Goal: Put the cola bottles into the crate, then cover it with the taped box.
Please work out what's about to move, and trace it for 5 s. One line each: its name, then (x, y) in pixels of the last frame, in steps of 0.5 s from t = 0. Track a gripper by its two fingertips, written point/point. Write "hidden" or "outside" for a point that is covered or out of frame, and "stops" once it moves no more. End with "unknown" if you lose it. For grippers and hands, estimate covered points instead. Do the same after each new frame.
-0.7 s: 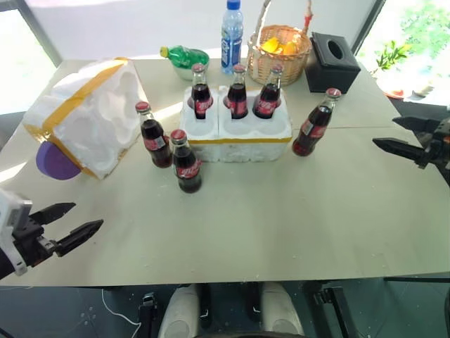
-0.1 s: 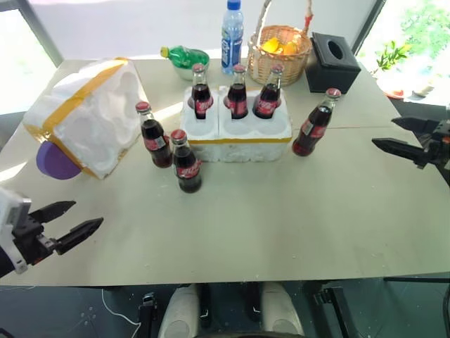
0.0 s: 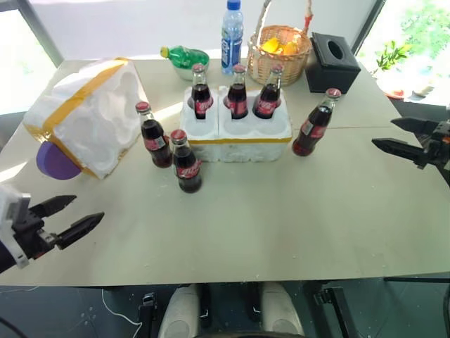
glass cola bottle: (155, 138) (157, 138) (160, 138) (170, 107) (206, 64) (226, 90) (245, 116) stops
glass cola bottle: (186, 164) (188, 164) (190, 163) (194, 163) (197, 161) (194, 162) (191, 163) (195, 162) (194, 152) (198, 117) (202, 106)
glass cola bottle: (314, 126) (316, 126) (319, 127) (324, 129) (327, 129) (323, 128) stops
white foam box with yellow tape: (89, 118) (91, 117) (94, 117) (99, 115) (100, 112) (96, 113) (91, 115) (97, 115) (96, 114) (92, 113) (90, 113)
left gripper: (77, 196)/(105, 213) (118, 157)/(142, 173) (150, 134)/(170, 148) (170, 105)/(188, 118) (203, 60)/(219, 74) (191, 67)/(206, 88) (179, 75)/(192, 102) (191, 145)/(199, 173) (204, 146)/(213, 169) (208, 118)/(217, 137) (200, 94)/(214, 116)
right gripper: (390, 121)/(371, 140) (355, 128)/(352, 161) (328, 127)/(333, 167) (323, 118)/(323, 153) (332, 115)/(325, 147) (331, 116)/(321, 146) (330, 118)/(318, 146) (316, 124)/(305, 154) (322, 117)/(309, 144) (325, 117)/(311, 144) (334, 120)/(315, 144)

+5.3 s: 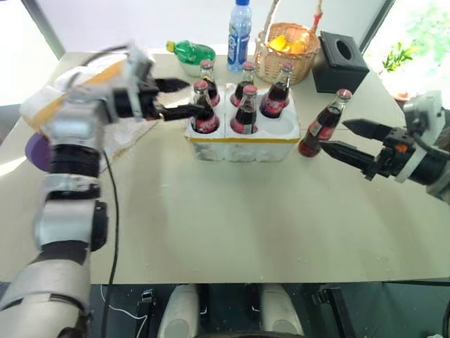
glass cola bottle: (322, 127) (321, 127) (319, 127) (333, 56) (283, 103) (278, 111) (276, 114) (274, 116) (275, 116) (281, 118) (279, 117)
white foam box with yellow tape: (89, 113) (90, 114) (90, 115) (83, 118) (86, 116) (86, 116) (86, 116) (86, 116) (103, 96) (184, 4) (256, 80)
left gripper: (191, 84)/(210, 110) (190, 97)/(202, 126) (202, 120)/(214, 151) (197, 121)/(211, 151) (193, 120)/(207, 149) (137, 126)/(153, 154) (68, 134)/(89, 160) (37, 144)/(57, 166) (59, 129)/(68, 138) (115, 28)/(121, 40) (181, 71)/(183, 83)
right gripper: (342, 123)/(319, 143) (339, 124)/(314, 138) (328, 120)/(302, 130) (333, 56)/(306, 63) (289, 106)/(263, 115) (298, 101)/(277, 117) (311, 91)/(297, 114) (324, 85)/(315, 114) (339, 85)/(328, 114) (349, 94)/(336, 121) (368, 104)/(352, 123)

